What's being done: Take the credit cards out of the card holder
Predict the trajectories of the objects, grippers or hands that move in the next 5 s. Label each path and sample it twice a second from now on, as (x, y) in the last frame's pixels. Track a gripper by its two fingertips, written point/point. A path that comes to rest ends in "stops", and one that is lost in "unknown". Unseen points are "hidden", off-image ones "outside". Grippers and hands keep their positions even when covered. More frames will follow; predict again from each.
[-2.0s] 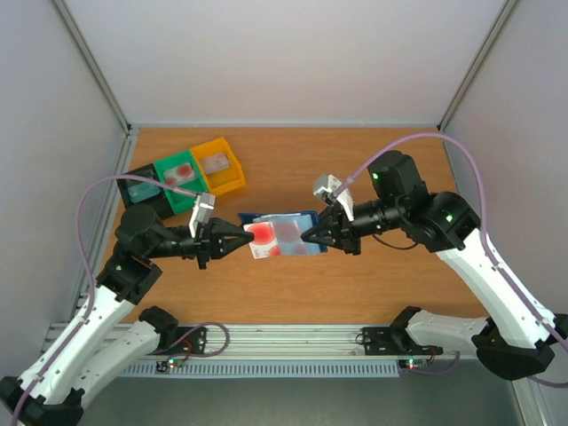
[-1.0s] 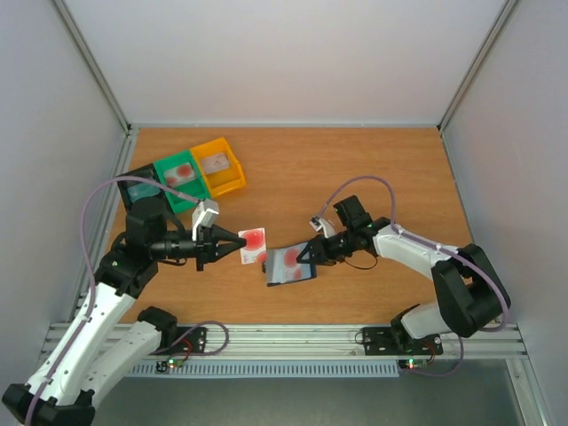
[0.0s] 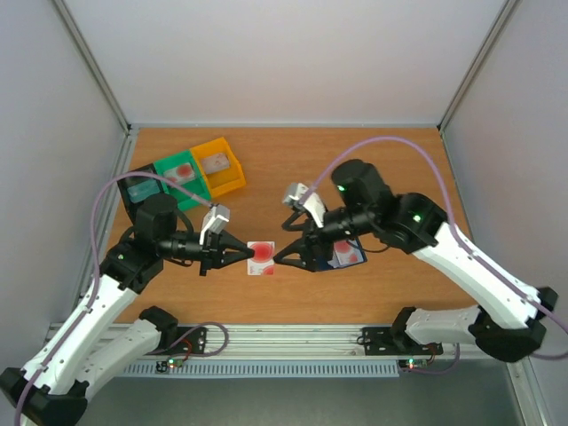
white and red credit card: (261, 258) (261, 259) (271, 217) (263, 191) (254, 166) (248, 146) (250, 162) (253, 178) (254, 196) (254, 211) (255, 217)
robot's left gripper: (253, 253)/(253, 253) (254, 254)/(254, 254) (241, 216)/(250, 235) (239, 171)/(253, 196) (259, 166)/(263, 178) (246, 145)/(249, 155) (246, 146)/(246, 146) (239, 168)/(240, 168) (255, 195)/(255, 195) (253, 209)/(253, 209) (257, 206)/(255, 222)
robot's right gripper: (280, 262)/(280, 224) (268, 252)/(268, 250) (281, 211)/(281, 211) (298, 143)/(298, 143) (265, 145)/(265, 145) (260, 149)/(260, 149) (258, 151)/(258, 151) (277, 193)/(300, 150) (270, 239)/(270, 192) (269, 218)/(268, 204) (270, 213)/(270, 213)

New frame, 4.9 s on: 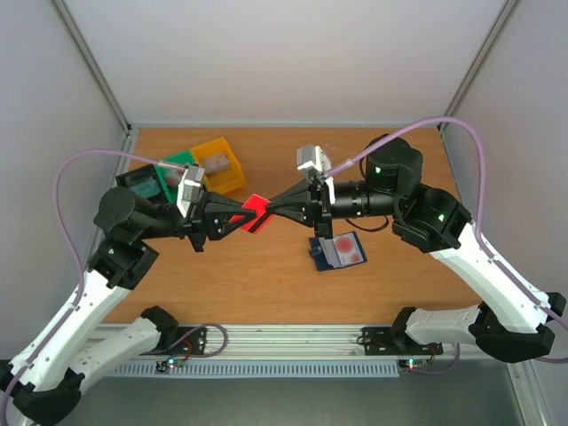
white and red credit card: (253, 213) (265, 233) hidden hidden hidden hidden hidden (180, 176) stops
robot's left gripper: (254, 209)/(254, 212) (259, 225)/(259, 241) (261, 239)/(261, 244) (258, 223)/(258, 223) (182, 161)/(182, 161) (176, 153)/(176, 154) (175, 166)/(175, 167) (176, 167)/(176, 167) (176, 164)/(176, 165) (175, 161)/(183, 176) (175, 149)/(187, 169)
robot's right gripper: (267, 208)/(267, 208) (272, 230)/(272, 230) (272, 233)/(272, 233) (282, 242)/(282, 204) (304, 217)/(320, 177) (303, 215)/(320, 176) (301, 214)/(318, 177) (301, 216)/(317, 177) (299, 219)/(314, 180) (299, 222)/(313, 183) (317, 194)/(342, 166)

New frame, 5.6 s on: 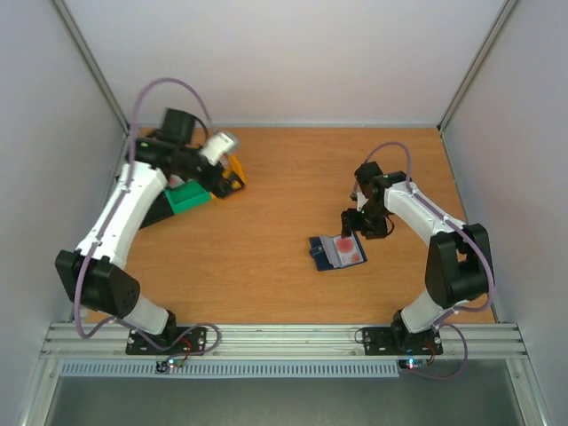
blue card holder: (338, 251) (332, 253) (306, 256) (310, 255) (309, 252) (304, 248) (301, 232) (283, 233) (278, 241) (287, 213) (287, 207)
white and red credit card: (347, 249) (342, 251) (315, 252) (319, 253) (320, 250) (320, 246) (316, 231) hidden hidden (296, 211) (303, 201)
robot's left gripper: (221, 167)/(243, 186) (277, 251)/(297, 254) (287, 256)/(305, 252) (295, 253)/(299, 252) (301, 240)/(302, 240) (290, 242)/(290, 243) (285, 230)/(285, 232) (254, 229)/(253, 232) (258, 233)/(257, 236) (263, 210)/(264, 212) (265, 214)/(266, 216)
robot's right gripper: (344, 240)/(363, 234) (328, 259)/(346, 254) (302, 252)/(317, 250) (301, 247)/(315, 246) (318, 224)/(334, 222) (321, 231)/(339, 224) (323, 230)/(338, 216) (339, 217)/(350, 184) (346, 248)/(348, 207) (319, 235)/(330, 202) (304, 227)/(318, 194)

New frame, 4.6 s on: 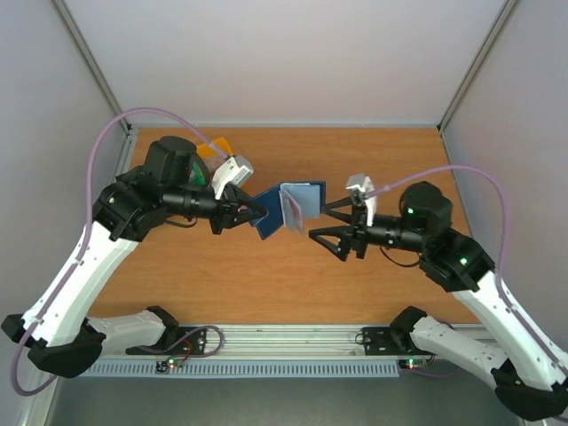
blue card holder: (288, 209) (287, 210) (286, 230) (285, 235) (283, 231) (318, 193) (278, 205) (267, 206) (263, 206) (259, 200) (254, 197)
white and red credit card: (296, 211) (303, 204) (303, 225) (305, 231) (307, 228) hidden hidden hidden hidden (276, 200) (265, 195)
robot's left gripper: (264, 210)/(265, 212) (265, 215)/(266, 217) (262, 235)/(262, 237) (260, 245)/(260, 247) (258, 234)/(259, 244) (252, 218)/(261, 239) (279, 219)/(283, 228) (268, 216)/(272, 221) (253, 217)/(258, 224) (259, 216)/(263, 224) (272, 213)/(275, 217)
robot's right gripper: (312, 236)/(322, 204) (306, 226)/(321, 192) (312, 236)/(325, 195) (300, 226)/(300, 225) (303, 229)/(303, 228) (340, 198)/(341, 198) (289, 205)/(290, 204) (265, 209)/(266, 208) (278, 202)/(279, 200) (279, 199)/(280, 198) (267, 198)/(268, 197)

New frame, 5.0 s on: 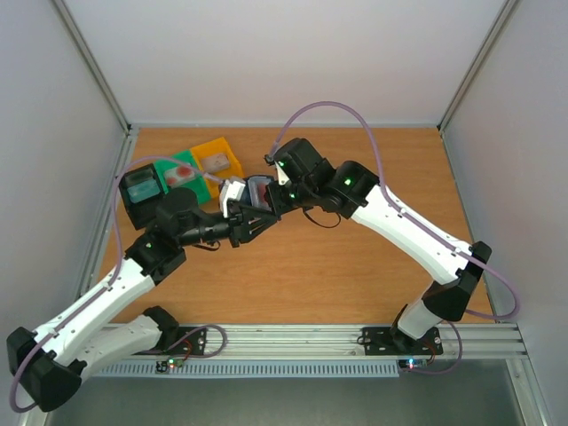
blue card holder: (254, 197) (256, 198) (265, 197) (274, 192) (273, 196) (269, 203) (264, 210) (266, 214) (269, 218) (270, 223) (269, 228)
white and red credit card: (264, 195) (268, 201) (281, 198) hidden hidden hidden (276, 213) (276, 220) (277, 227) (276, 231) (274, 236)
robot's left gripper: (271, 213)/(275, 217) (251, 209)/(256, 213) (251, 210)/(256, 215) (267, 214)/(269, 220) (273, 202)/(278, 206) (258, 202)/(264, 206) (262, 209)/(267, 217) (269, 212)/(270, 218) (271, 226)/(271, 226) (270, 228)/(270, 228) (268, 234)/(267, 240)
robot's right gripper: (267, 198)/(268, 197) (270, 199)/(271, 198) (279, 202)/(280, 201) (300, 189)/(301, 188) (285, 193)/(286, 192) (279, 202)/(280, 201) (279, 212)/(279, 210) (277, 212)/(277, 211) (276, 234)/(277, 214) (290, 238)/(290, 230) (289, 236)/(289, 235)

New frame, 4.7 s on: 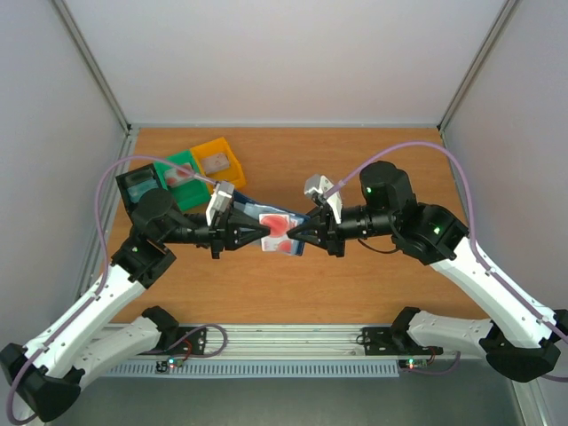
blue card holder: (270, 225) (269, 229) (271, 231) (273, 231) (274, 231) (276, 232) (276, 231) (288, 231) (306, 237) (307, 250) (307, 262)
white and red credit card: (276, 233) (275, 237) (277, 240) (280, 239) (281, 238) (280, 238) (279, 238) (270, 234) (259, 233) (262, 244) (265, 255)
robot's left gripper: (269, 229)/(269, 230) (267, 237)/(266, 241) (266, 241)/(266, 241) (266, 240)/(266, 241) (266, 237)/(266, 237) (268, 238)/(268, 242) (270, 233)/(269, 238) (252, 219)/(252, 219) (249, 231)/(249, 231) (251, 236)/(251, 236) (257, 255)/(257, 255)
robot's right gripper: (289, 233)/(289, 232) (289, 238)/(289, 237) (291, 239)/(291, 237) (295, 238)/(295, 237) (296, 237)/(296, 236) (298, 239)/(298, 238) (298, 240)/(298, 239) (313, 221)/(314, 220) (315, 258)/(316, 258) (324, 235)/(348, 225) (275, 265)/(271, 230)

